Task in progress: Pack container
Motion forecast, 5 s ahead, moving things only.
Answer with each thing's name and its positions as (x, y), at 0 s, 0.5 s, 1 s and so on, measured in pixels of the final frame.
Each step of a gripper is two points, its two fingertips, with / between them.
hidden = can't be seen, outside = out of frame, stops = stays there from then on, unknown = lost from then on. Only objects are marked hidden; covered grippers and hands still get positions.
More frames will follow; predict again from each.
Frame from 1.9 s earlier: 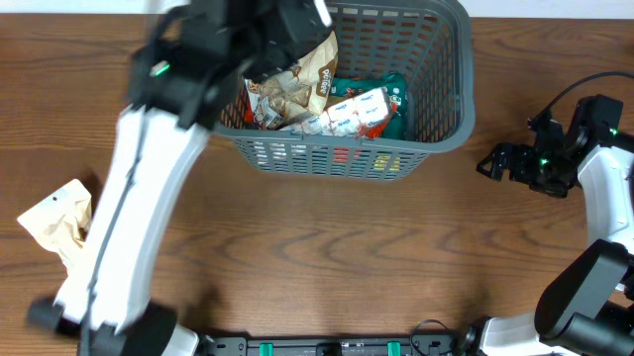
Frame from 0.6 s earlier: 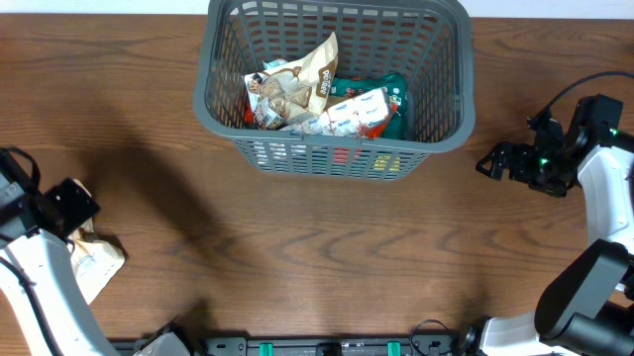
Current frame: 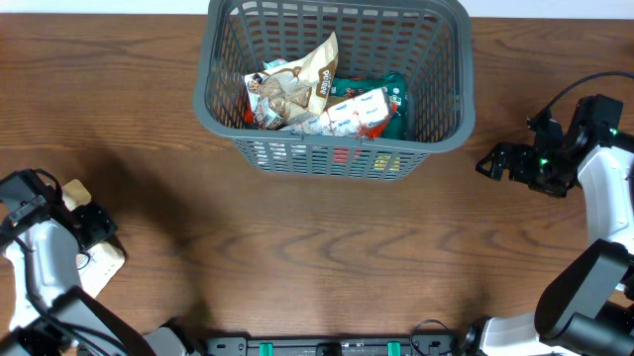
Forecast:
beige snack pouch: (72, 240) (71, 239) (71, 199) (106, 80) (289, 51) (330, 74) (318, 91) (293, 92) stops
robot's left gripper: (52, 257)/(97, 229) (72, 255)/(95, 240) (94, 227)/(97, 225) (107, 58)/(110, 58) (283, 48)/(285, 51) (314, 95)/(317, 114) (281, 51)/(306, 94) (138, 61)/(195, 87) (125, 139)/(186, 157) (130, 203)/(194, 215) (129, 206)/(193, 217)
robot's right gripper: (483, 169)/(525, 183) (483, 169)/(525, 183) (483, 170)/(525, 184) (483, 171)/(525, 184) (483, 171)/(525, 185) (482, 173)/(524, 187) (495, 148)/(540, 158) (505, 89)/(564, 90) (523, 141)/(592, 146) (493, 216)/(556, 223) (486, 234)/(546, 241)

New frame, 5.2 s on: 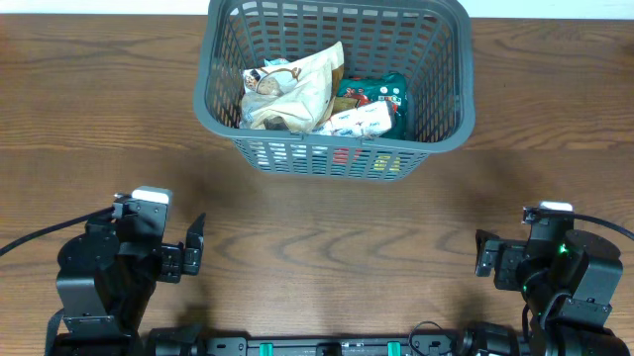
robot's left gripper: (129, 206)/(193, 217) (129, 206)/(193, 217) (129, 206)/(193, 217) (129, 206)/(193, 217) (129, 206)/(193, 217) (129, 206)/(193, 217) (130, 206)/(194, 218) (154, 194)/(213, 206) (165, 194)/(221, 205) (147, 201)/(203, 201) (150, 202)/(206, 200)
robot's right gripper: (486, 235)/(546, 241) (466, 245)/(528, 238) (452, 211)/(511, 203) (435, 206)/(488, 198) (440, 204)/(493, 200) stops

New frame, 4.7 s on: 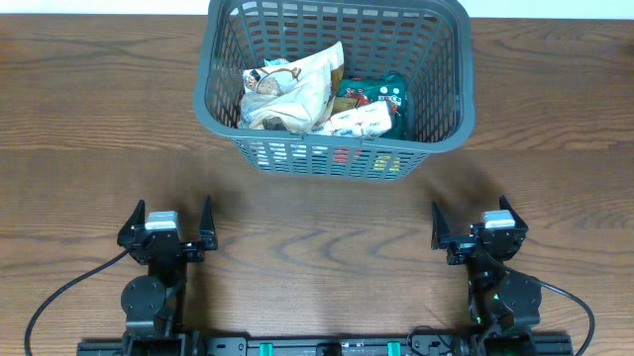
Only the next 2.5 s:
robot's left gripper: (144, 203)/(200, 200) (159, 200)/(214, 202) stops

